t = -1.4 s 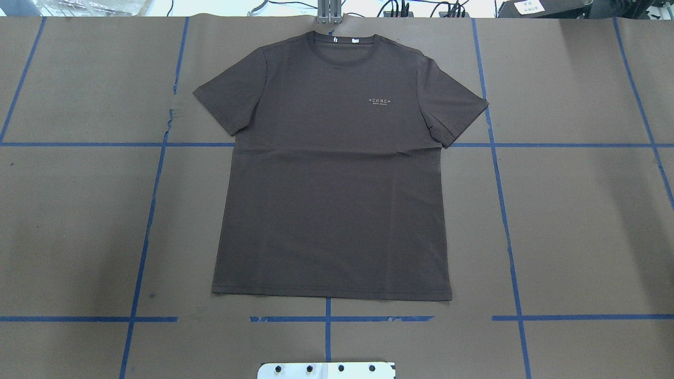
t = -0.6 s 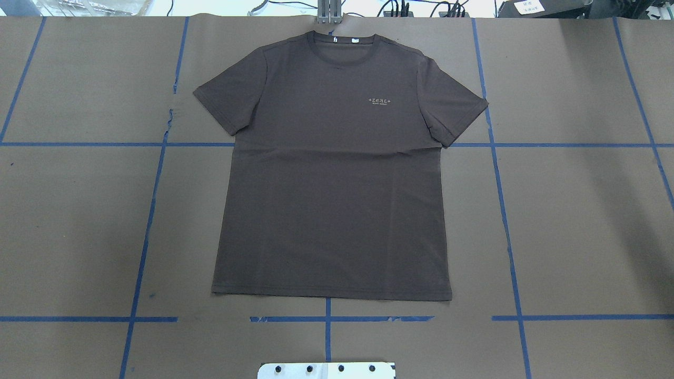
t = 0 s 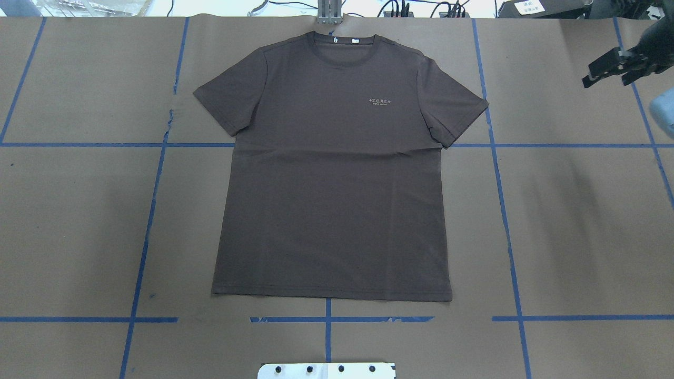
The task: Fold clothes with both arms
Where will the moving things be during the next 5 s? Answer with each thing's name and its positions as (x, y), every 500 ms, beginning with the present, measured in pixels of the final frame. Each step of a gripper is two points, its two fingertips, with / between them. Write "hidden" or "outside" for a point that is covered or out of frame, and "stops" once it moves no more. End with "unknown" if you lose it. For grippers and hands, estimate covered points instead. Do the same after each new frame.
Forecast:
robot's right gripper: (584, 85)/(620, 83) (503, 87)/(536, 87) (469, 96)/(501, 95) (467, 104)/(498, 103) (471, 106)/(487, 105) (477, 104)/(477, 104) (471, 105)/(487, 105) (466, 106)/(499, 105) (468, 108)/(498, 108) (476, 109)/(484, 108) (466, 96)/(467, 96)

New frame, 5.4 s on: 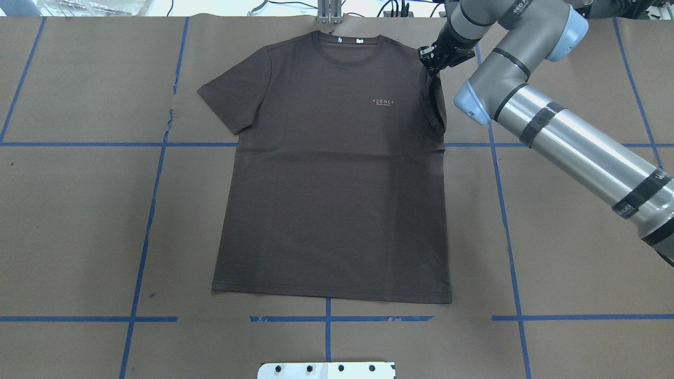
robot's left gripper: outside outside outside (30, 34)/(69, 41) (139, 72)/(177, 72) (181, 91)/(215, 90) (189, 88)/(223, 87) (189, 87)/(221, 86) (191, 89)/(222, 87) (193, 89)/(222, 88) (206, 88)/(214, 88)
robot's right gripper: (428, 75)/(429, 75) (390, 86)/(391, 85) (377, 88)/(395, 85) (390, 88)/(427, 88) (431, 91)/(471, 94) (440, 92)/(480, 95) stops

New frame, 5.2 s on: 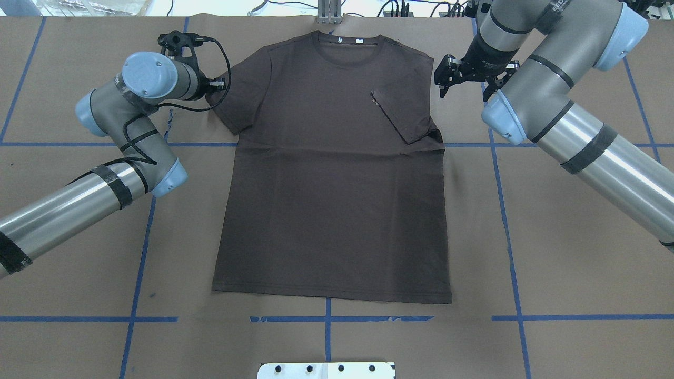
robot's left gripper: (209, 88)/(212, 88) (223, 79)/(224, 79) (275, 71)/(276, 70) (300, 92)/(301, 92) (308, 94)/(308, 93) (305, 97)/(327, 93) (277, 117)/(314, 117) (237, 130)/(276, 133) (231, 126)/(271, 128) (226, 119)/(267, 121) (223, 116)/(264, 118)
robot's right gripper: (443, 96)/(482, 99) (443, 96)/(482, 99) (443, 95)/(482, 97) (444, 95)/(483, 97) (445, 94)/(484, 97) (447, 98)/(485, 101) (448, 139)/(486, 144) (437, 218)/(477, 227) (428, 271)/(467, 281) (425, 284)/(464, 294) (425, 290)/(460, 299)

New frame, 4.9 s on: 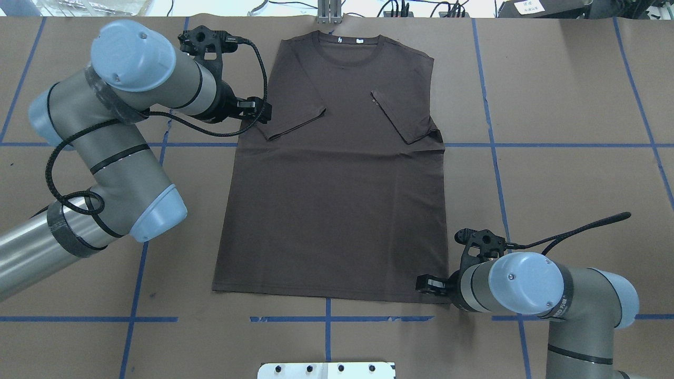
dark brown T-shirt: (339, 177) (339, 177) (339, 178) (339, 178) (339, 178) (339, 178) (339, 178) (339, 178) (338, 183) (333, 214) (330, 220)
robot's left gripper: (223, 116)/(264, 118) (223, 116)/(264, 118) (210, 125)/(251, 126) (183, 211)/(223, 202) (200, 279)/(238, 266) (203, 289)/(237, 277) (212, 286)/(226, 281) (220, 284)/(224, 283) (219, 286)/(220, 286) (211, 331)/(212, 331) (204, 344)/(205, 343)
robot's right gripper: (424, 289)/(462, 298) (437, 294)/(446, 296) (441, 298)/(442, 298) (439, 292)/(440, 293) (438, 289)/(439, 289) (438, 288)/(439, 288) (439, 285)/(440, 286) (439, 285)/(440, 285) (440, 288)/(441, 289) (448, 317)/(449, 317) (454, 312)/(455, 312)

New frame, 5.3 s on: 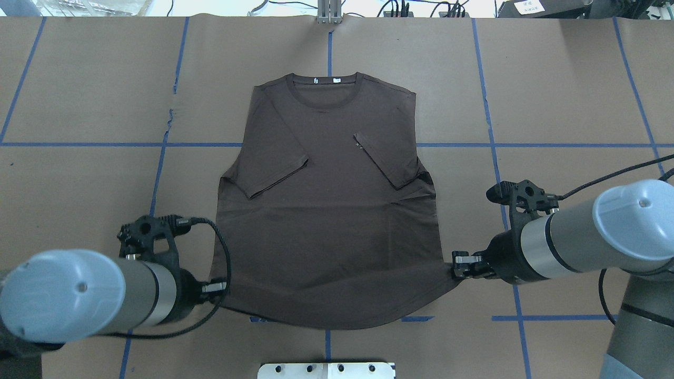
dark brown T-shirt: (330, 208) (329, 179) (328, 156) (328, 149) (328, 144) stops
robot's left gripper: (210, 290)/(212, 290) (200, 185)/(201, 185) (210, 140)/(211, 140) (219, 105)/(220, 104) (218, 86)/(219, 86) (222, 80)/(223, 80) (229, 76)/(230, 76) (222, 78)/(239, 74) (215, 75)/(252, 67) stops
robot's right gripper: (453, 272)/(454, 272) (456, 191)/(457, 191) (433, 128)/(434, 129) (427, 99)/(428, 100) (424, 84)/(425, 84) (430, 80)/(431, 80) (425, 77)/(426, 78) (409, 76)/(434, 83) (400, 121)/(436, 131) (410, 170)/(446, 179) (413, 179)/(446, 186)

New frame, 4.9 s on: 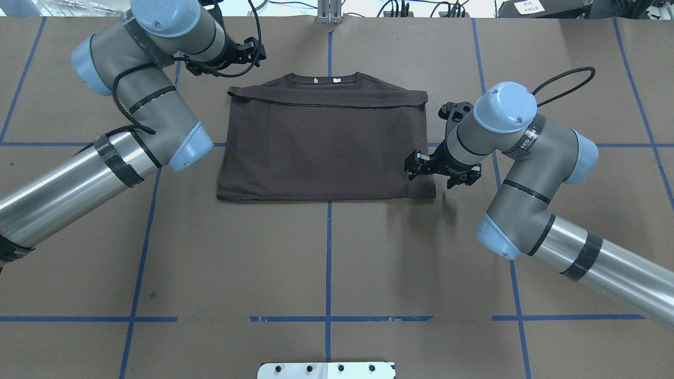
dark brown T-shirt: (327, 141) (327, 141) (335, 150) (366, 186) (408, 262) (416, 276) (416, 276) (416, 276) (416, 275) (415, 274) (405, 266)
robot's left gripper: (218, 72)/(256, 63) (217, 72)/(254, 63) (217, 72)/(254, 64) (215, 74)/(253, 65) (216, 78)/(253, 69) (234, 124)/(272, 113) (272, 241)/(307, 223) (280, 265)/(309, 249) (277, 257)/(302, 243) (285, 248)/(291, 245) (278, 227)/(279, 226)
robot's right gripper: (411, 178)/(446, 186) (417, 181)/(440, 186) (430, 189)/(430, 189) (461, 271)/(461, 271) outside outside (421, 304)/(464, 313) (415, 277)/(458, 289) stops

